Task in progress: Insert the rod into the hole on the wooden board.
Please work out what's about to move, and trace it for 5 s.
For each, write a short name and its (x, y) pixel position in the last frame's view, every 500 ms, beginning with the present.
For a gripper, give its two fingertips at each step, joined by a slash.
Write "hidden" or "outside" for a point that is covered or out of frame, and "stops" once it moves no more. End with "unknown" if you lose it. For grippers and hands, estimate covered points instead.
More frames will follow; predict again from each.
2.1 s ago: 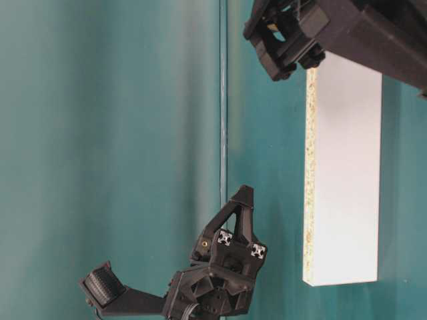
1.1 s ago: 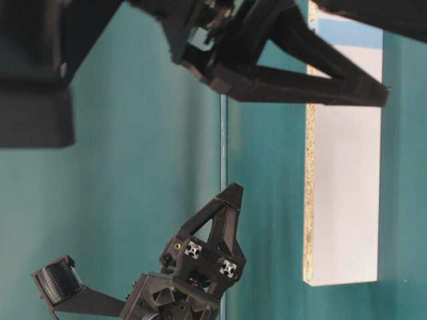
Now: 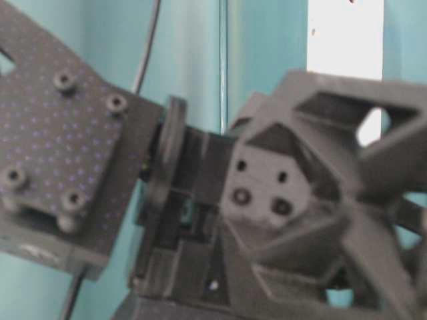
left gripper: (287, 217)/(270, 213) (331, 244)/(304, 234) (360, 263)/(323, 246) (375, 265)/(331, 250) (380, 263)/(334, 248) stops

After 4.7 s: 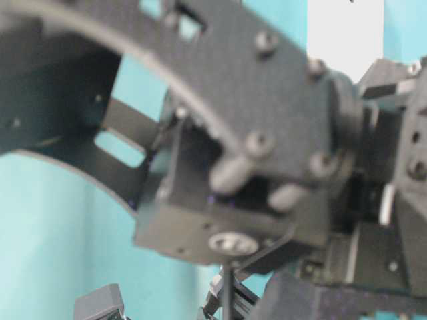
small wooden dowel rod: hidden hidden hidden (202, 199) (147, 87) (149, 86) (151, 84) (153, 83) (167, 78) (173, 76) (181, 61)
left gripper: (382, 261)/(334, 247) (382, 260)/(334, 245) (383, 259)/(334, 243) (383, 258)/(334, 241) (374, 253)/(328, 235) (366, 248)/(330, 235) (359, 243)/(331, 236) (352, 238)/(332, 237) (352, 237)/(332, 237) (354, 239)/(334, 238) (356, 242)/(336, 240)
right gripper: outside outside outside (182, 225)/(191, 216) (125, 109)/(135, 102) (127, 108)/(137, 101) (129, 107)/(139, 100) (132, 106)/(141, 99) (146, 101)/(155, 95) (153, 99)/(162, 93) (161, 79)/(170, 74)

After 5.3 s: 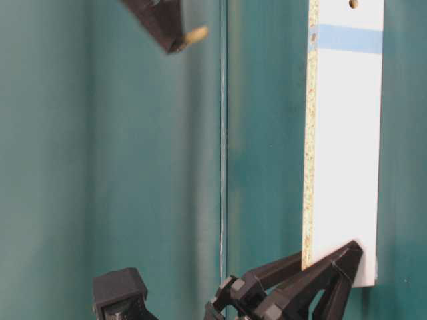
small wooden dowel rod: (191, 37) (206, 37) (221, 36) (239, 36) (263, 39) (286, 42) (300, 44) (300, 44) (302, 43) (304, 39) (304, 38)
right gripper: (172, 51)/(181, 46) (189, 47)/(192, 45) (206, 43)/(203, 45) (226, 42)/(219, 46) (251, 44)/(244, 49) (276, 48)/(267, 53) (290, 52)/(280, 57) (290, 52)/(281, 57) (291, 49)/(281, 54) (295, 42)/(286, 47) (295, 40)/(286, 45)

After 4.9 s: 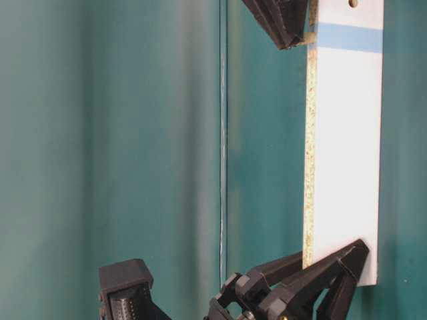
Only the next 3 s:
small wooden dowel rod: (304, 39) (302, 34) (310, 43) (314, 39) (314, 35) (314, 31) hidden
left gripper: (364, 243)/(341, 242) (364, 243)/(341, 242) (367, 246)/(344, 245) (366, 244)/(343, 243) (366, 244)/(343, 242) (370, 248)/(347, 245) (372, 249)/(348, 245)
right gripper: (296, 43)/(286, 47) (294, 32)/(286, 38) (304, 48)/(293, 54) (311, 42)/(300, 47) (310, 38)/(300, 44) (312, 35)/(298, 43) (319, 35)/(291, 51)

